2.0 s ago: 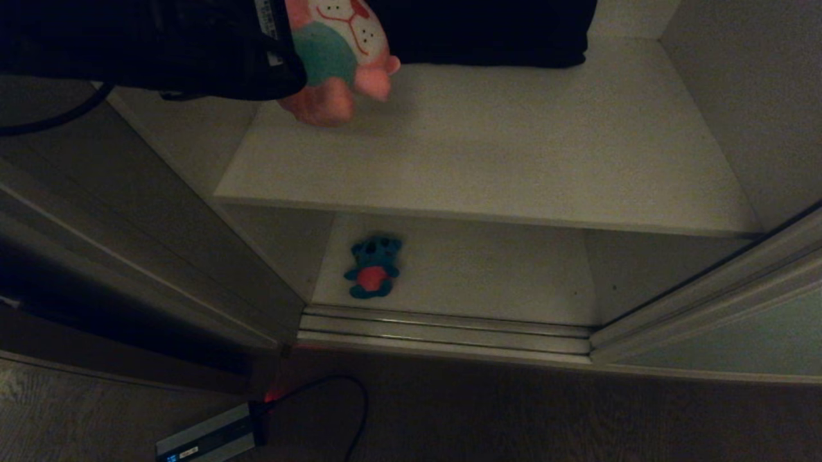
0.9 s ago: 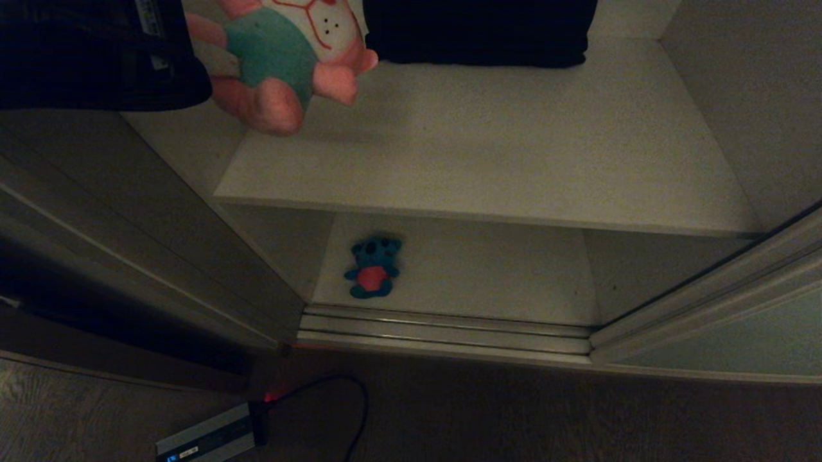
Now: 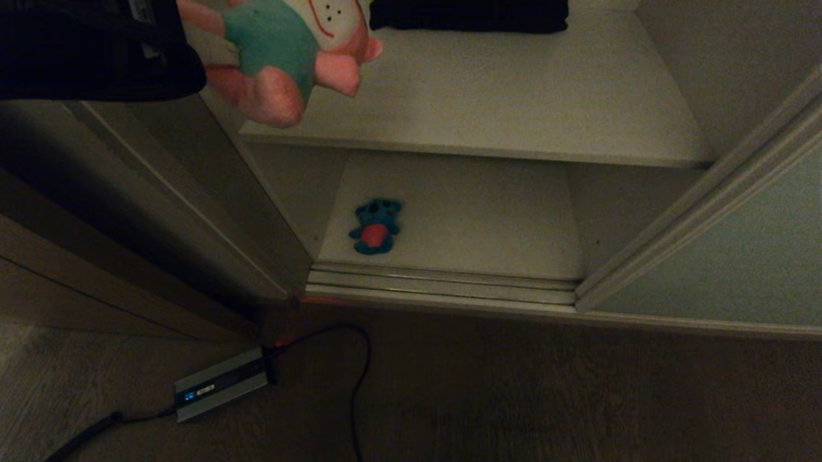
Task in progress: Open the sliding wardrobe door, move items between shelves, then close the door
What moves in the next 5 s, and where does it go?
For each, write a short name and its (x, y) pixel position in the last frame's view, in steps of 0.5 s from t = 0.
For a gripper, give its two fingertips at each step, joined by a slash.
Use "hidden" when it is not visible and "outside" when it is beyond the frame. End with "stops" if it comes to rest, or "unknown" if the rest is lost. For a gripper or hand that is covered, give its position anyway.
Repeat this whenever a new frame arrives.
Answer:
pink plush toy with green shirt: (286, 38) (287, 35) (296, 42) (306, 52) (307, 63) (309, 80) (335, 120) (357, 150) (389, 121) (421, 93) (438, 71)
pale green sliding wardrobe door: (748, 263) (748, 258) (750, 253) (753, 249) (758, 243) (765, 234) (771, 223) (776, 216) stops
left gripper: (239, 53)/(236, 63) (240, 49)/(237, 61) (248, 60)/(246, 72) (259, 75)/(256, 86) (263, 97)/(260, 108) (263, 130)/(260, 141) (281, 161)/(276, 172) (312, 171)/(309, 181) (352, 137)/(352, 146) (391, 103)/(396, 111) (396, 55)/(421, 88)

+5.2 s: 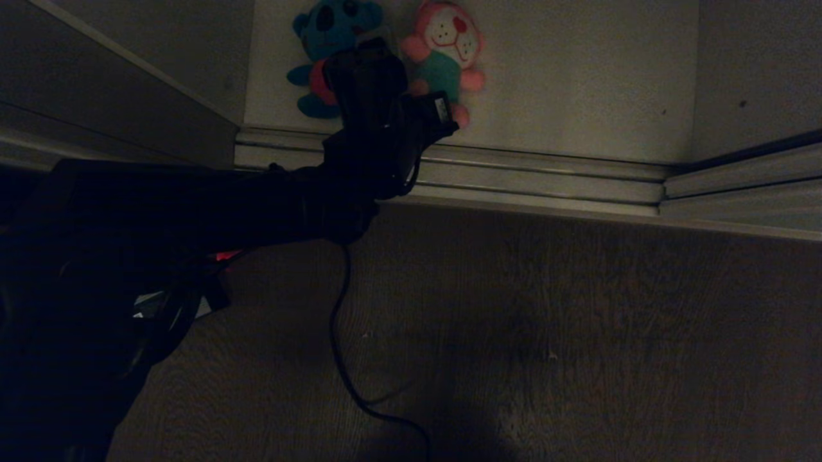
pink plush toy with green shirt: (441, 64) (438, 60) (425, 59) (425, 59) (425, 59) (425, 59) (425, 90) (424, 125) (424, 156) (424, 183) (424, 208)
pale green sliding wardrobe door: (776, 216) (776, 216) (776, 216) (776, 216) (776, 216) (776, 216) (770, 223) (763, 233) (757, 242) (754, 250) (750, 253)
left gripper: (385, 31)/(425, 83) (382, 32)/(425, 83) (379, 6)/(417, 54) (334, 13)/(374, 90) (188, 72)/(282, 207) (184, 225)/(180, 305) (191, 264)/(141, 338) (185, 303)/(136, 347) (105, 308)/(103, 321) outside outside

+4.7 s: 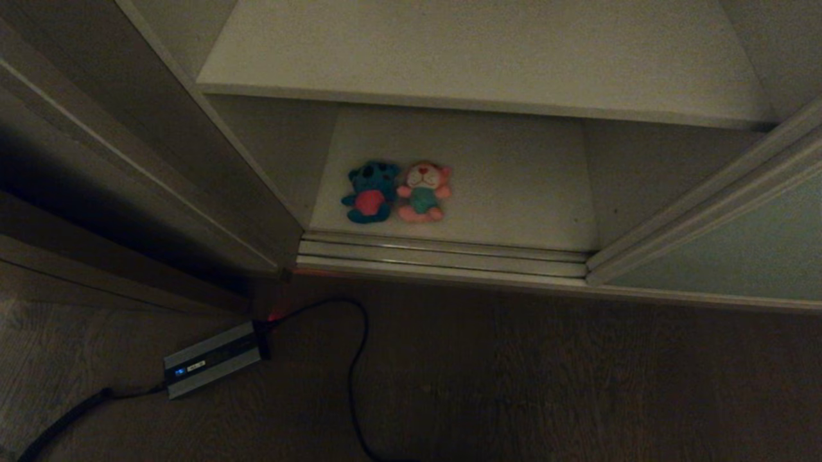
pink plush toy with green shirt: (424, 193) (424, 216) (424, 240) (424, 246) stops
pale green sliding wardrobe door: (753, 253) (749, 252) (745, 244) (743, 239) stops

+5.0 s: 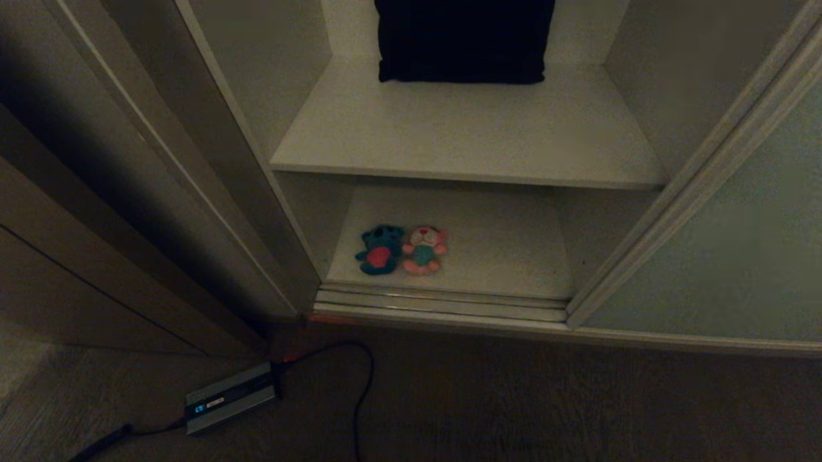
pale green sliding wardrobe door: (742, 237) (742, 237) (742, 237) (742, 237) (742, 237) (741, 236) (735, 231) (720, 214) (697, 191) (674, 180) (653, 173)
right gripper: outside outside outside outside (794, 104)/(792, 110) (787, 105)/(786, 112) (768, 105)/(766, 112) (713, 110)/(712, 117) (666, 120)/(664, 128) (708, 121)/(707, 130) (758, 118)/(757, 127)

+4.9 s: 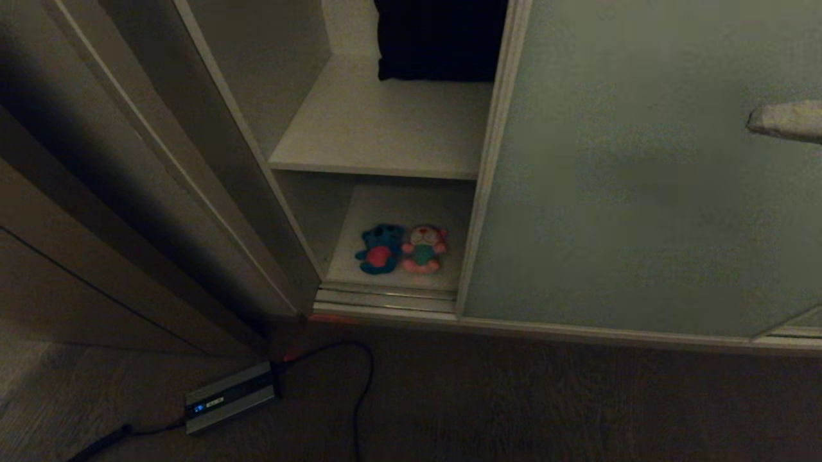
pale green sliding wardrobe door: (655, 173) (639, 169) stops
right gripper: (750, 118)/(749, 127) (807, 114)/(807, 123) outside outside outside outside outside outside outside outside outside

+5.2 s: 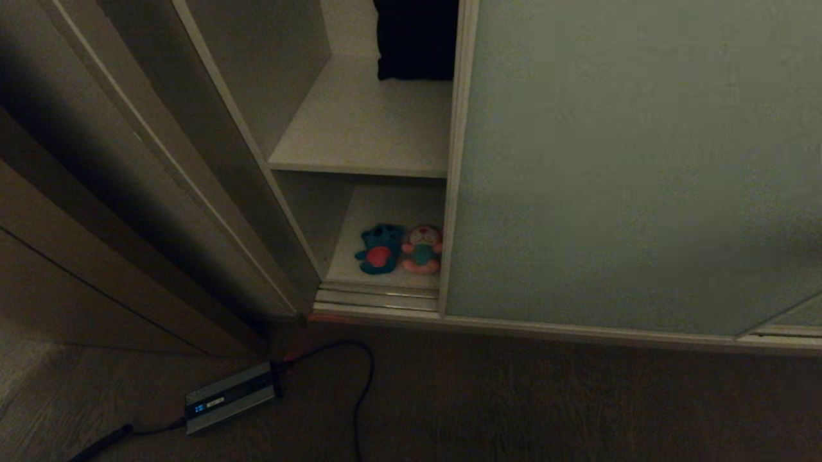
pale green sliding wardrobe door: (635, 168) (634, 168) (629, 167) (615, 163) (594, 158) (572, 154) (555, 150) (541, 147) (536, 146) stops

